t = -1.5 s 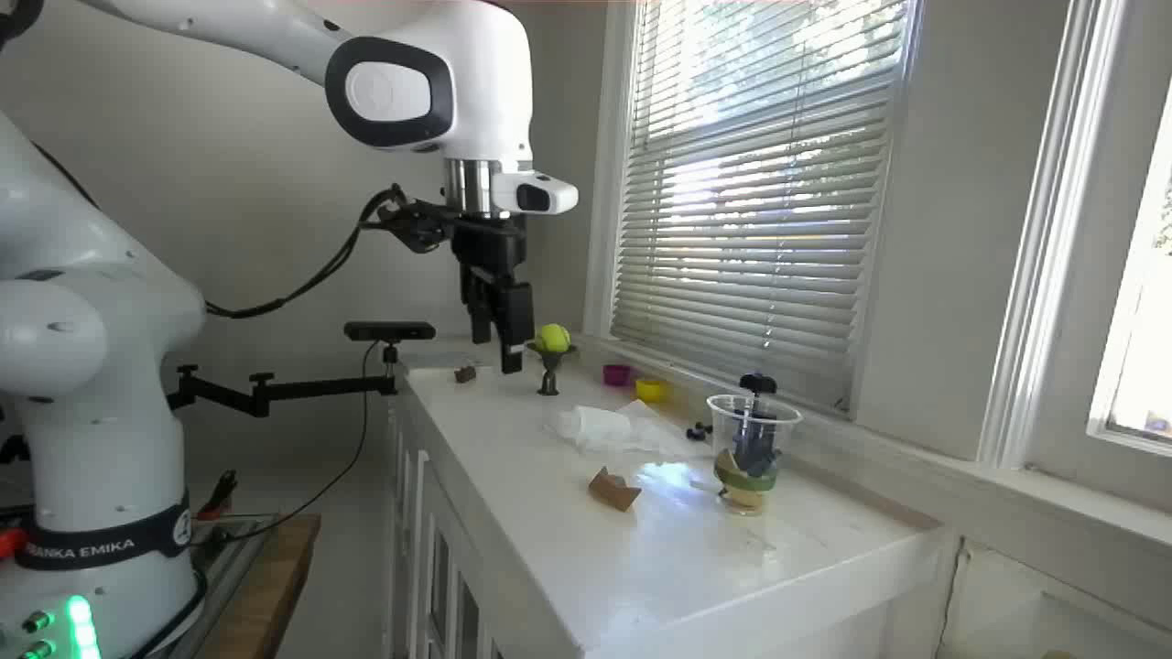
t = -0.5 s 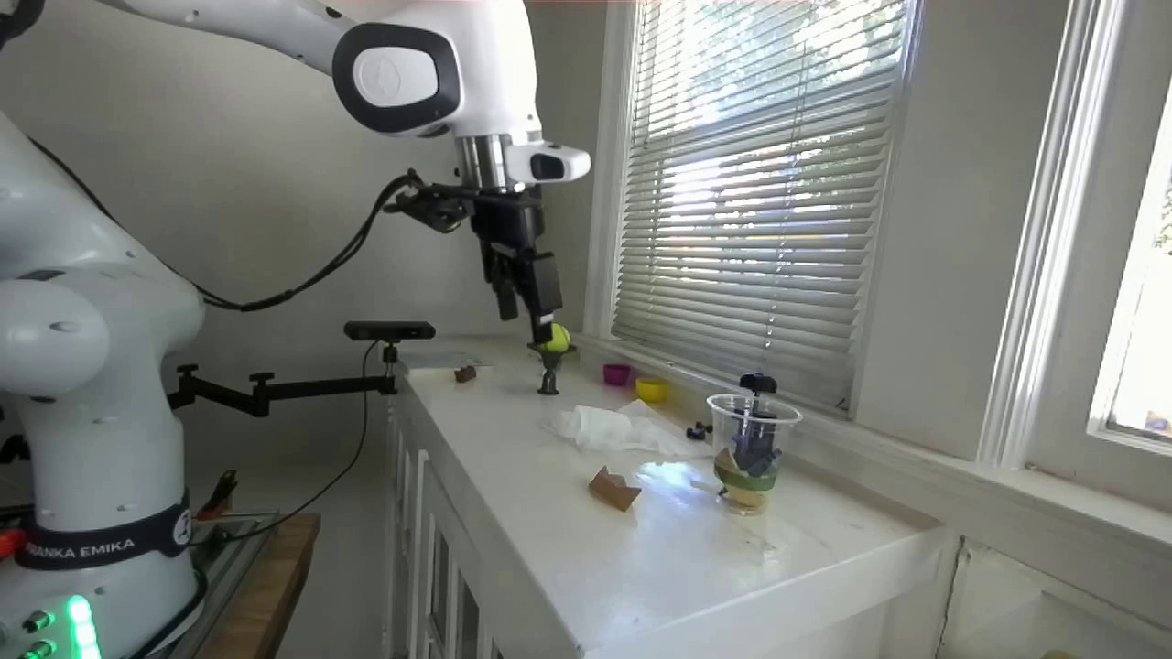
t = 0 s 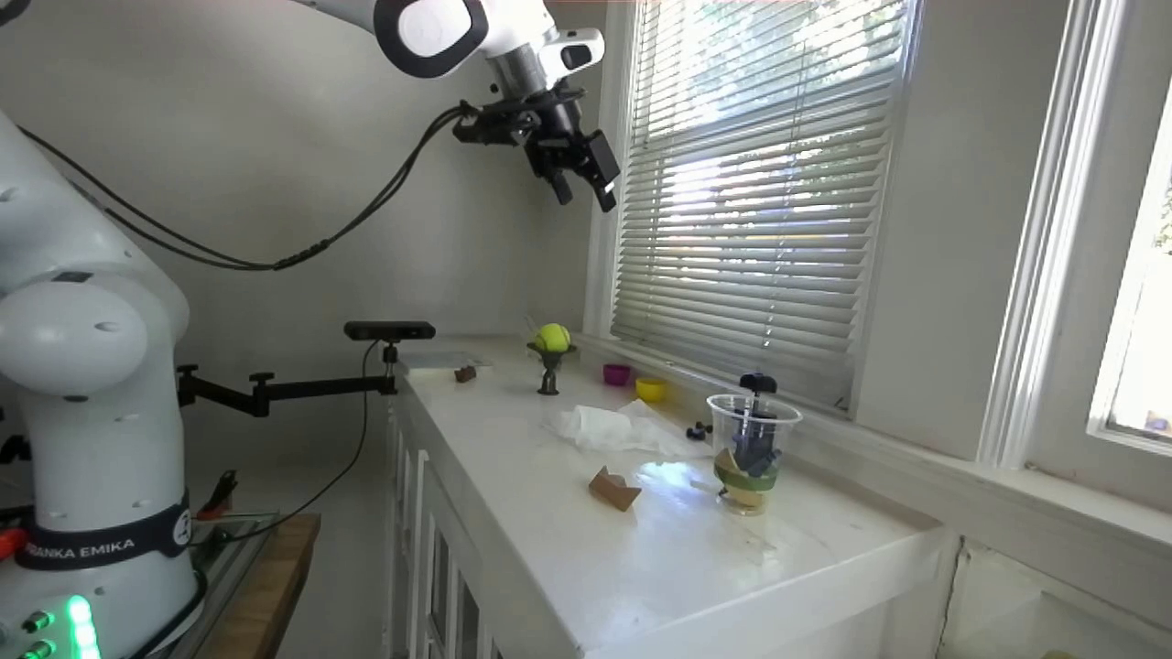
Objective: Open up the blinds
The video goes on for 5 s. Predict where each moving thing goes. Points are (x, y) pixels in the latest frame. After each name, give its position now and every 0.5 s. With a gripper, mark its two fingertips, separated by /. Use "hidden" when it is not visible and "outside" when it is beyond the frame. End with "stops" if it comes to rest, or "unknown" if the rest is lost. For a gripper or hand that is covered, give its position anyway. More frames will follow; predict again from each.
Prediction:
gripper: (610, 211)/(571, 205) (626, 134)/(584, 133) (626, 141)/(584, 139) (629, 117)/(586, 119) (633, 96)/(589, 100) (639, 81)/(595, 81) (657, 97)/(614, 95) (658, 105)/(616, 103) (658, 113)/(617, 110) (666, 124)/(627, 120) (661, 121)/(639, 119)

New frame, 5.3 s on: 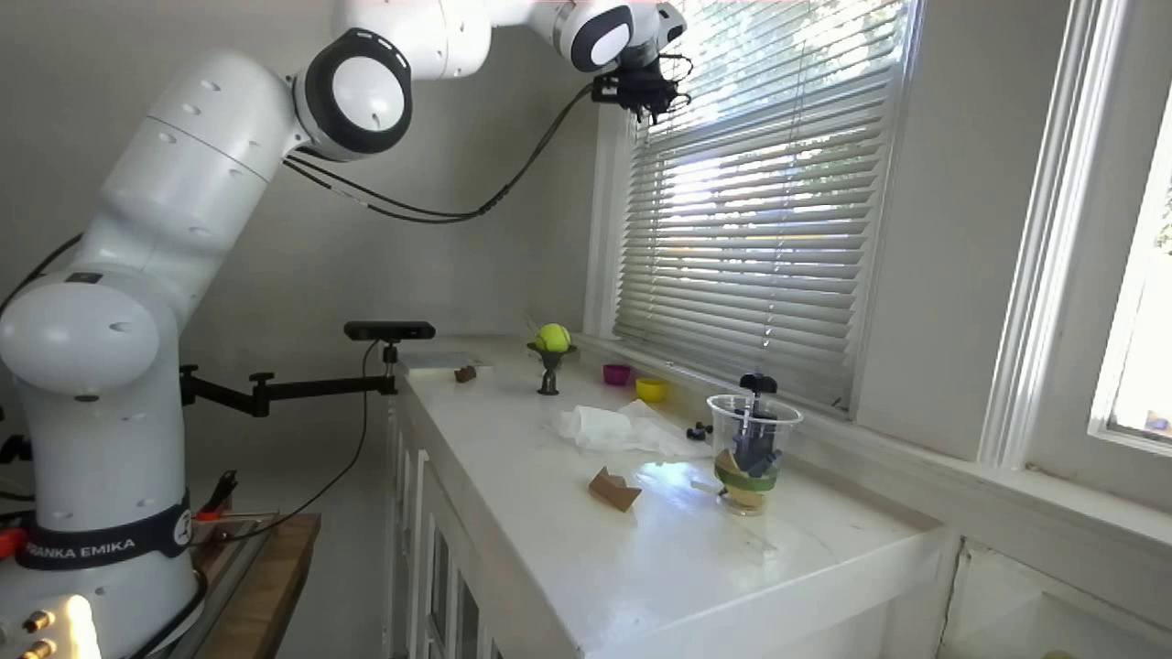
white window blinds: (756, 183) (757, 183) (757, 183) (757, 183) (757, 183) (755, 181) (756, 174) (758, 159) (762, 131) (765, 115) (766, 110)
white blind pull cord: (654, 77) (655, 77) (656, 77) (656, 76) (655, 76) (653, 77) (652, 79) (653, 92) (650, 114) (642, 125) (634, 128)
gripper: (658, 121)/(644, 121) (655, 123)/(651, 123) (656, 121)/(655, 121) (655, 122)/(655, 122) (655, 112)/(655, 112) (656, 123)/(655, 123) (654, 124)/(653, 124) (657, 153)/(657, 153) (655, 205)/(655, 204) (632, 234)/(632, 234) (632, 234)/(631, 234)

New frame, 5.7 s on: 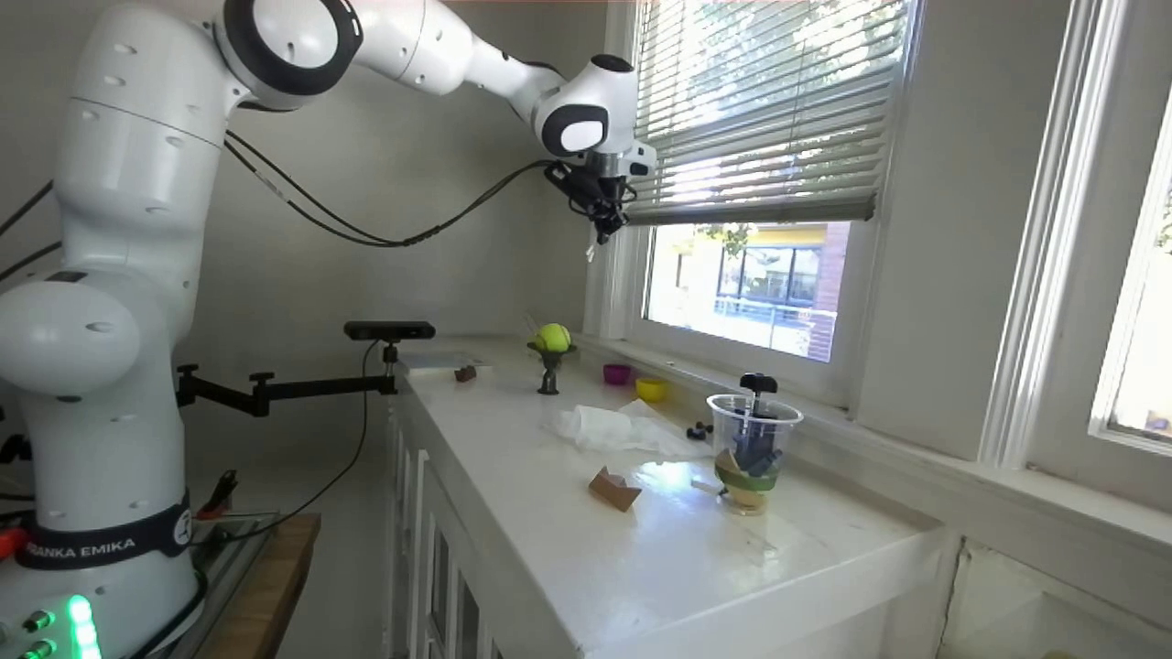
white window blinds: (767, 108) (767, 81) (748, 50) (727, 31) stops
white blind pull cord: (624, 130) (611, 148) (597, 166) (584, 181) (583, 181) (588, 176) (593, 174) (598, 172) (608, 172) stops
gripper: (605, 243)/(605, 243) (579, 285)/(579, 285) (547, 323)/(547, 323) (511, 356)/(511, 356) (507, 356)/(507, 355) (518, 347)/(518, 346) (529, 334)/(526, 330) (542, 328)/(531, 309) (576, 281)/(554, 255) (598, 226)/(569, 208) (634, 215)/(608, 203)

